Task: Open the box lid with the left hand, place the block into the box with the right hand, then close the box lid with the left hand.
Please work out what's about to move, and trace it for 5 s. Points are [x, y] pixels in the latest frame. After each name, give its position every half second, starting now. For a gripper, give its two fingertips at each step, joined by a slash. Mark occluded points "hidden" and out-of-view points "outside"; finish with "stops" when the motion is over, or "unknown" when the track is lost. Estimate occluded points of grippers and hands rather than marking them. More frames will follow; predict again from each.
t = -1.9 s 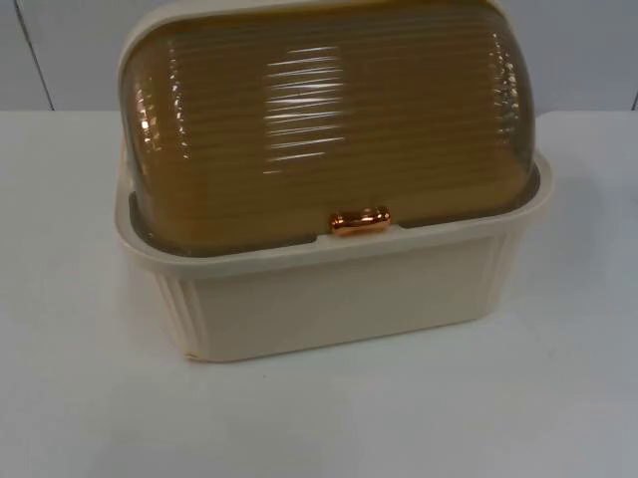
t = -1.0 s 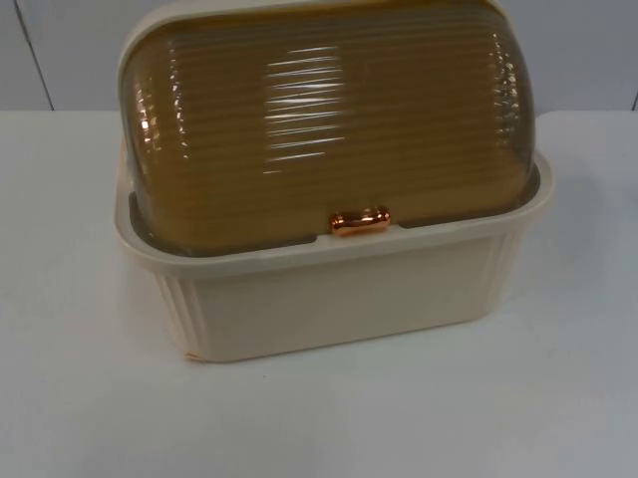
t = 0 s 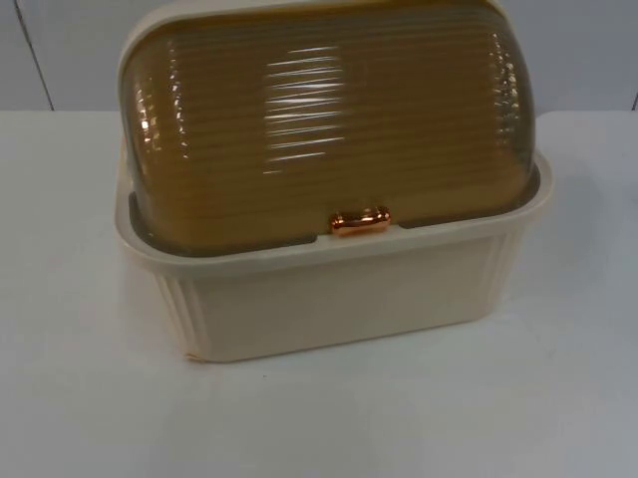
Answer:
robot's left gripper: outside outside outside/[87, 21] [255, 58]/[291, 189] [348, 161]/[357, 260] [380, 231]/[380, 231] [386, 267]/[386, 267] [361, 259]/[361, 259] [371, 247]/[371, 247] stops

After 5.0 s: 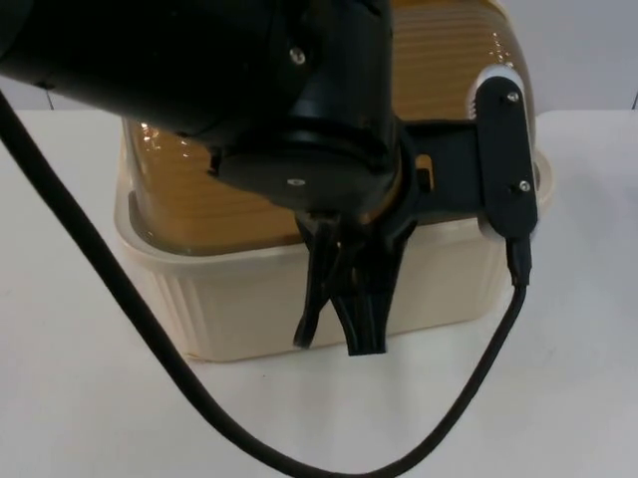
amber translucent box lid: [329, 123] [329, 111] [328, 96] [324, 78] [321, 59] [320, 52] stops
robot's left gripper: [368, 244]/[368, 244] [343, 222]/[343, 222] [351, 188]/[351, 188] [323, 105]/[323, 105] [296, 67]/[296, 67] [341, 30]/[341, 30] outside outside outside outside outside

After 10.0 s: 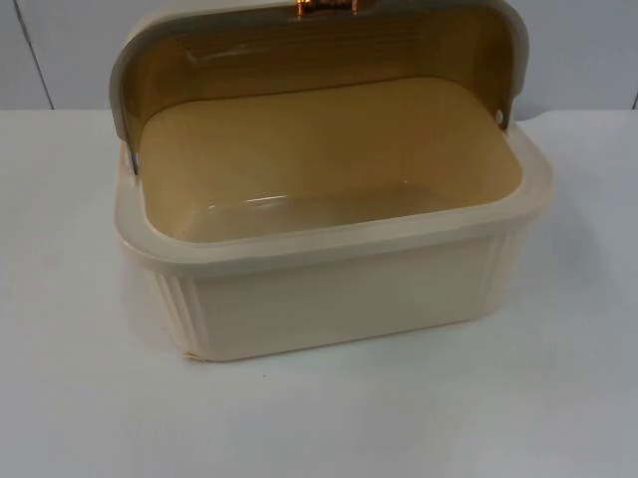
red block: hidden hidden [374, 55] [356, 118] [363, 167] [364, 180] [366, 201] [369, 222] stops
robot's right gripper: outside outside [331, 37]/[378, 22] [315, 124]/[358, 109] [331, 174]/[374, 158] [325, 155]/[368, 139] [315, 181]/[395, 152] [351, 51]/[446, 29] outside stops

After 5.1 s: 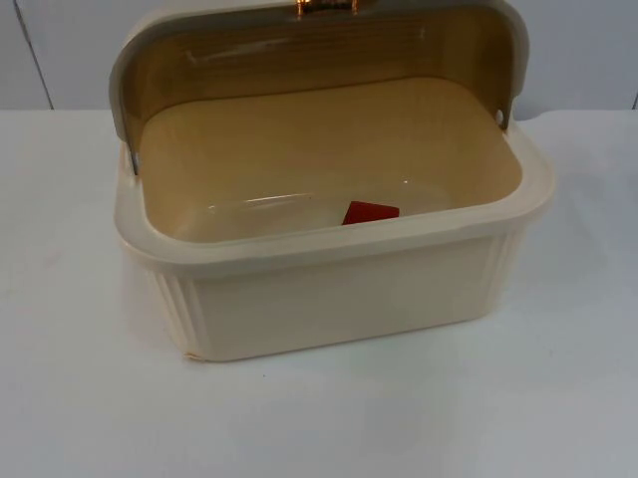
amber translucent box lid: [319, 52] [319, 52] [319, 52] [319, 52] [319, 52] [319, 52] [319, 52] [319, 52] [321, 53] [322, 60] [324, 69]
robot's left gripper: outside outside outside outside outside outside outside outside [359, 9]/[359, 9] [367, 35]/[367, 35] [356, 57]/[356, 58]

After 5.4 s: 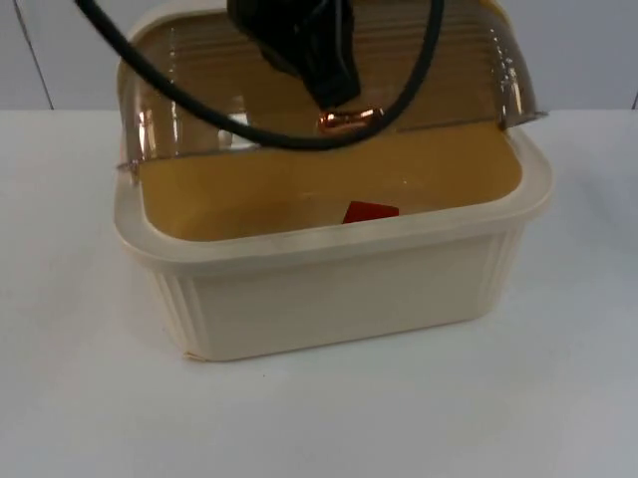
amber translucent box lid: [325, 77] [328, 102] [329, 119] stops
robot's left gripper: [347, 114]/[347, 114] [361, 177]/[361, 177] [368, 186]/[368, 187] [442, 117]/[442, 117] outside outside outside outside stops

